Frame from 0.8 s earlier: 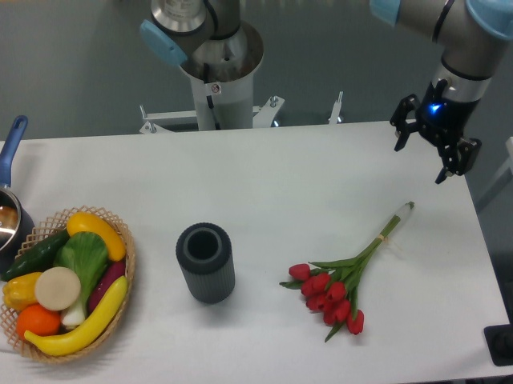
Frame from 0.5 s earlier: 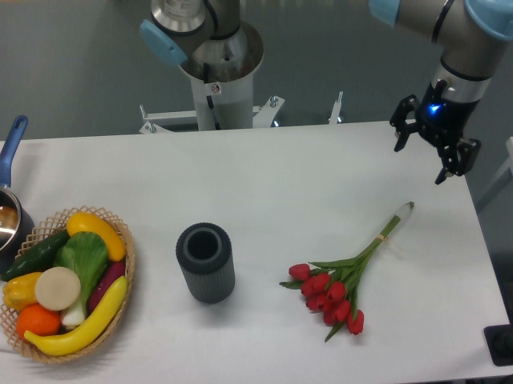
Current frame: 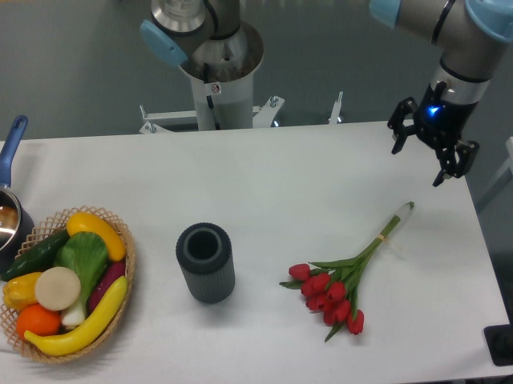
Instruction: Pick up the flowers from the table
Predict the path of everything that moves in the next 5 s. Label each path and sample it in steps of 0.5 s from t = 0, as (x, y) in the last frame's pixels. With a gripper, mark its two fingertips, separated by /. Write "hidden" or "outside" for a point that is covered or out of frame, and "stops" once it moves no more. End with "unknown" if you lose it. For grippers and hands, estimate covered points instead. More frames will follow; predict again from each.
red tulip bouquet: (345, 277) (345, 277) (345, 277) (345, 277) (345, 277) (345, 277) (345, 277) (346, 277) (347, 279) (356, 281) (370, 287)
gripper: (435, 183)/(397, 154) (430, 187)/(390, 159) (408, 226)/(369, 199) (407, 247)/(366, 222) (387, 259)/(351, 233) (380, 269)/(345, 244) (375, 270)/(345, 249) (371, 267)/(355, 257) (369, 265)/(359, 259) (381, 257)/(372, 251) (392, 262)/(380, 257)

